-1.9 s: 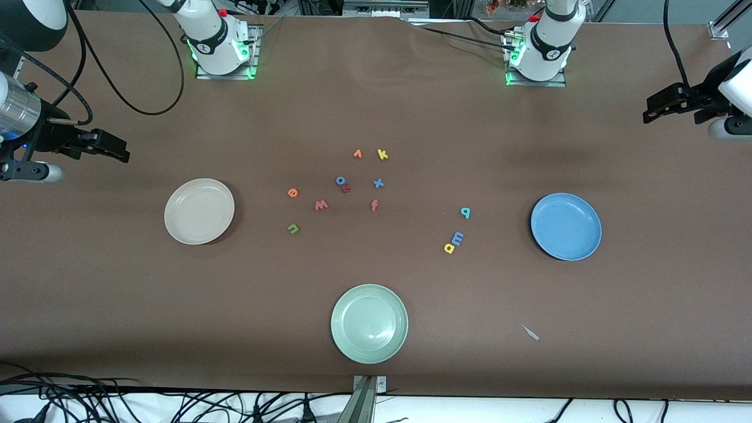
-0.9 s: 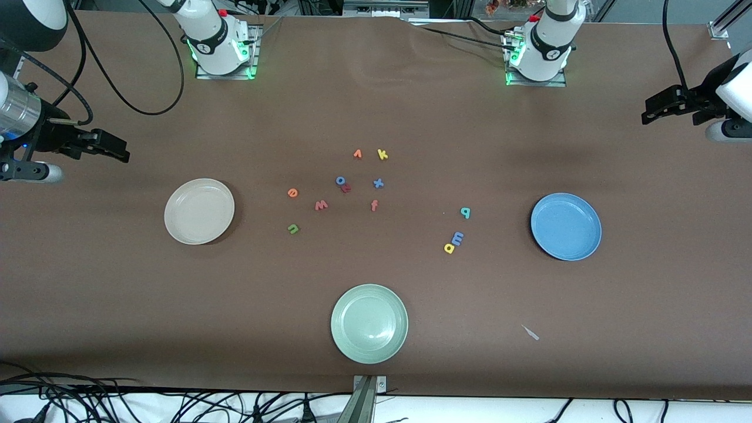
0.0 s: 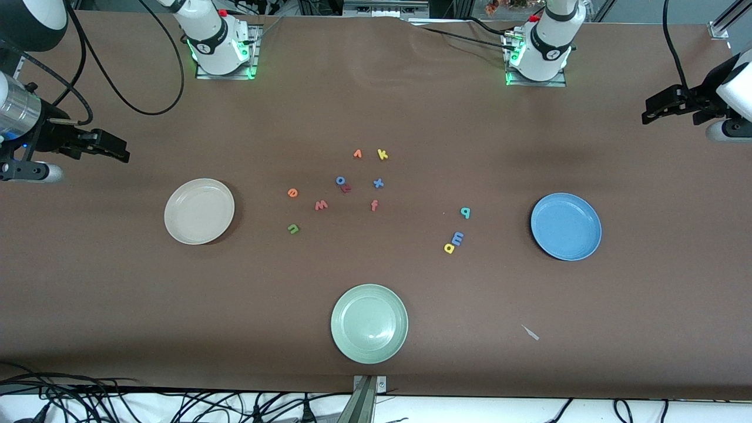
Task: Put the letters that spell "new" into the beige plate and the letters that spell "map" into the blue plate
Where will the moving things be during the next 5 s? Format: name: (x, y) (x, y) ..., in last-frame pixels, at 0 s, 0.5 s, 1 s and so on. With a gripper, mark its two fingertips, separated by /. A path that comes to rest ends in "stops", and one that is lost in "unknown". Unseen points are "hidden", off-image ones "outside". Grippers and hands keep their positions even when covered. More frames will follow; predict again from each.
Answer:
robot's left gripper: (645, 119)/(692, 120) (646, 119)/(694, 120) (632, 133)/(679, 136) (602, 144)/(646, 149) (555, 176)/(594, 183) (518, 198)/(553, 205) (480, 210)/(511, 217) (459, 213)/(489, 218) (455, 213)/(483, 217) (452, 207)/(476, 210) (455, 208)/(472, 210)
robot's right gripper: (83, 156)/(127, 158) (83, 156)/(127, 158) (84, 155)/(127, 157) (84, 155)/(128, 157) (84, 154)/(128, 157) (91, 154)/(135, 157) (119, 160)/(162, 160) (168, 177)/(208, 173) (220, 199)/(257, 198) (252, 210)/(284, 218) (276, 214)/(303, 230)

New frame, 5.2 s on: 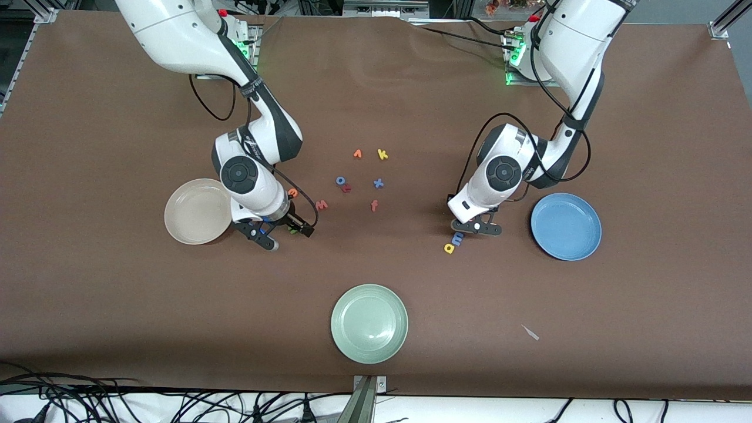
blue letter m: (457, 239) (457, 239) (457, 239) (457, 239) (457, 239) (457, 239) (457, 239) hidden hidden hidden (476, 246)
robot's left gripper: (457, 208)/(472, 211) (474, 217)/(483, 218) (545, 220)/(554, 221) (552, 215)/(565, 218) (520, 219)/(544, 227) (445, 210)/(468, 220) (447, 225)/(470, 234) (444, 227)/(464, 236) (447, 231)/(466, 239) (449, 233)/(460, 238) (459, 240)/(467, 243)
robot's right gripper: (282, 216)/(306, 232) (283, 215)/(306, 231) (286, 216)/(304, 230) (290, 220)/(303, 231) (290, 221)/(302, 231) (290, 223)/(302, 232) (289, 225)/(299, 232) (291, 227)/(297, 231) (288, 224)/(295, 229) (258, 214)/(266, 217) (220, 202)/(229, 203)

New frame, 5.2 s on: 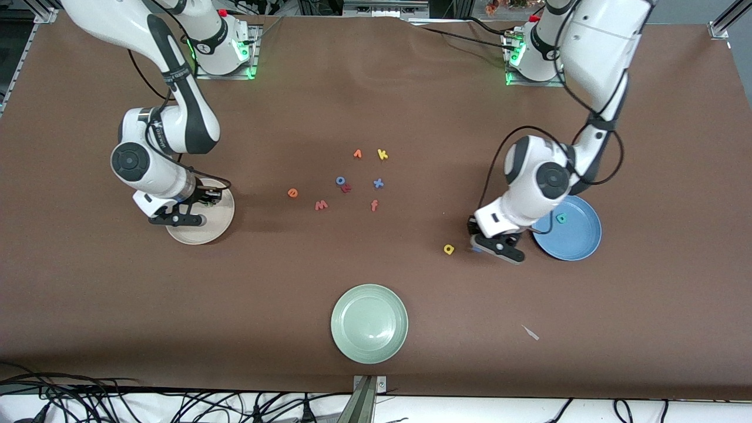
blue letter m: (476, 246) (556, 234) hidden (551, 231) (551, 231) (551, 231) (551, 231) (551, 231) (551, 231) hidden (551, 231)
yellow letter a: (449, 249) (449, 249) (449, 249) (449, 249) hidden hidden hidden hidden hidden (547, 239) (581, 227)
robot's left gripper: (476, 240)/(484, 244) (555, 231)/(563, 235) (546, 219)/(566, 230) (503, 223)/(525, 235) (454, 230)/(476, 241) (442, 240)/(462, 252) (438, 242)/(458, 253) (445, 249)/(453, 253) (471, 256)/(479, 259) (549, 227)/(557, 230) (578, 222)/(587, 225)
robot's right gripper: (204, 201)/(213, 202) (199, 199)/(223, 201) (229, 193)/(259, 199) (256, 191)/(285, 199) (273, 189)/(301, 197) (279, 189)/(305, 197) (285, 191)/(301, 196) (288, 193)/(298, 195) (289, 193)/(297, 195) (255, 198)/(265, 199) (216, 205)/(226, 204)

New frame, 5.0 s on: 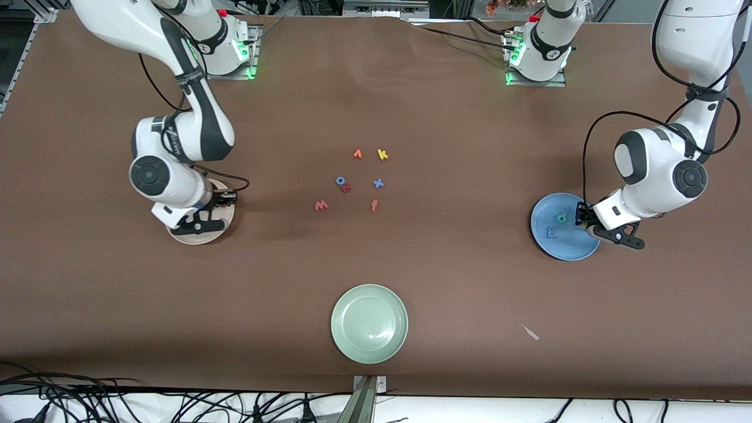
red letter w: (321, 206) (321, 206) (321, 206) (321, 206) (321, 206) hidden hidden hidden hidden (322, 204) (294, 204)
robot's left gripper: (578, 222)/(587, 225) (572, 221)/(599, 230) (602, 201)/(637, 213) (650, 130)/(694, 141) (638, 118)/(684, 114) (635, 129)/(682, 126) (637, 139)/(685, 136) stops
robot's right gripper: (218, 204)/(228, 203) (199, 207)/(223, 204) (224, 207)/(254, 208) (265, 196)/(292, 209) (296, 189)/(317, 208) (308, 189)/(323, 213) (314, 190)/(327, 214) (315, 194)/(326, 215) (319, 201)/(325, 212) (321, 204)/(325, 210) (302, 201)/(308, 207)

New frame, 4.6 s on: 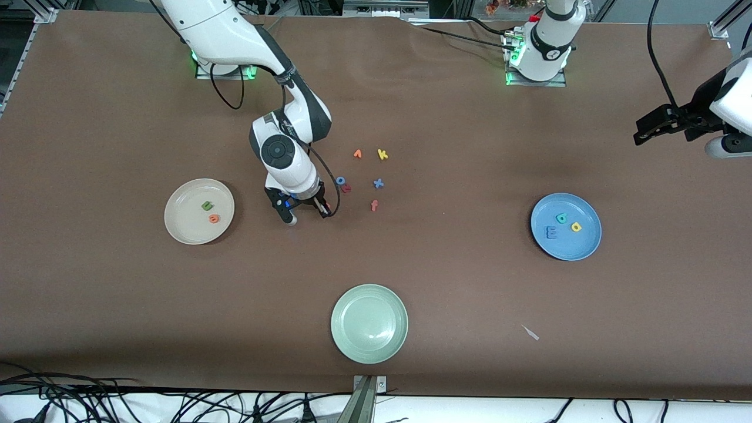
red letter w: (322, 204) (286, 204) (259, 203) hidden (199, 216) hidden hidden (199, 216) stops
robot's left gripper: (637, 140)/(684, 136) (637, 139)/(684, 136) (637, 139)/(684, 136) (637, 139)/(684, 136) (638, 139)/(685, 136) (645, 140)/(692, 135) (655, 140)/(701, 134) (646, 133)/(692, 128) (638, 132)/(685, 128) stops
robot's right gripper: (321, 204)/(326, 210) (291, 199)/(298, 204) (237, 197)/(246, 200) (196, 205)/(205, 207) (190, 205)/(218, 210) (210, 192)/(246, 198) (204, 185)/(242, 188) (130, 152)/(173, 150) (92, 138)/(138, 138) (76, 144)/(121, 147) (77, 154)/(122, 157)

